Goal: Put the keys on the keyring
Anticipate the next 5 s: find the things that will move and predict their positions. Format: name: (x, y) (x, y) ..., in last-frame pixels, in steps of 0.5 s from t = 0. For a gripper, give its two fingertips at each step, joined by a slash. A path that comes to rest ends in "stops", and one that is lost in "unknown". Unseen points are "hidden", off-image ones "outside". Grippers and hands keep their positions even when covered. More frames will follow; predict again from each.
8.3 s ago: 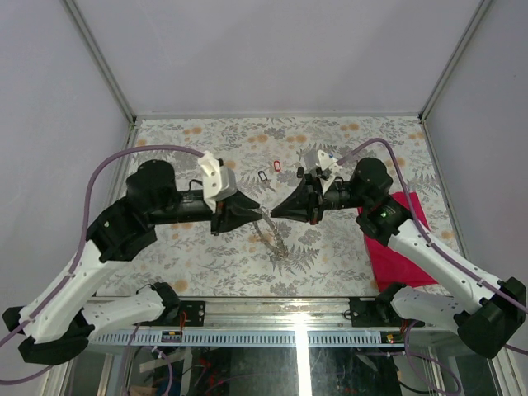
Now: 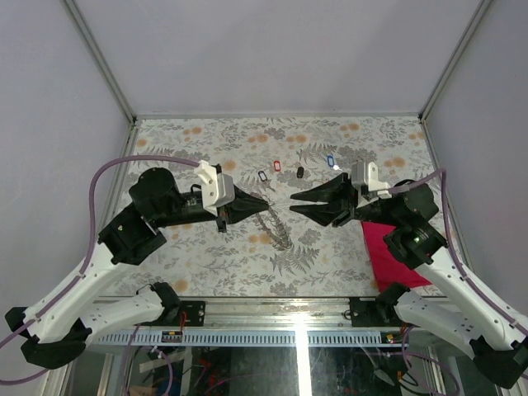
large metal keyring: (271, 222) (272, 217) (264, 219) (257, 217) (272, 215) (283, 216) (279, 216) (275, 217) stops
robot's left gripper: (271, 205)/(271, 205) (265, 203)/(265, 204) (261, 207)/(261, 207) (262, 206)/(262, 206) (276, 204)/(276, 204) (279, 201)/(279, 201) (271, 193)/(271, 193) (268, 199)/(268, 199) (269, 201)/(269, 201) stops
robot's right gripper: (290, 205)/(291, 195) (292, 197)/(294, 190) (294, 197)/(296, 192) (295, 200)/(298, 192) (305, 177)/(313, 169) (321, 172)/(330, 171) (323, 174)/(334, 174) (326, 170)/(334, 168) (325, 175)/(331, 173) (324, 177)/(329, 175) (324, 180)/(329, 178)

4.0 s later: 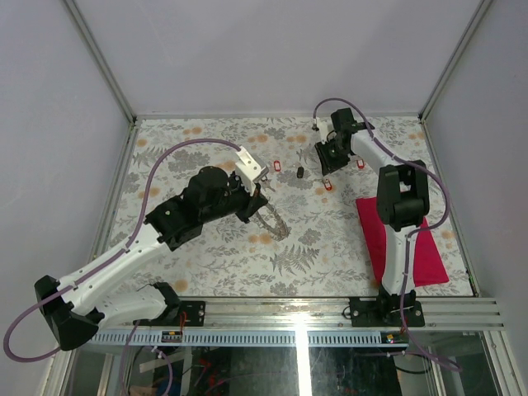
large metal keyring: (271, 217) (272, 217) (272, 217) (272, 217) (273, 217) (273, 216) (275, 210) (280, 206) stops
key with red tag: (325, 183) (325, 183) (325, 183) (325, 183) (324, 181) (320, 172) (321, 171) (303, 182) (294, 189) (289, 191) (287, 191)
robot's left gripper: (269, 201)/(269, 201) (270, 200)/(270, 200) (272, 201)/(272, 201) (272, 202)/(272, 202) (272, 203)/(272, 203) (272, 203)/(272, 203) (272, 193)/(272, 193) (278, 189)/(278, 189) (281, 186)/(281, 186) stops
robot's right gripper: (325, 175)/(331, 172) (324, 177)/(329, 175) (324, 180)/(329, 178) (325, 179)/(326, 178) (326, 178)/(326, 178) (329, 169)/(329, 169) (328, 166)/(328, 166) (304, 176)/(304, 176) (297, 186)/(297, 186) (291, 187)/(291, 187) (289, 185)/(289, 185)

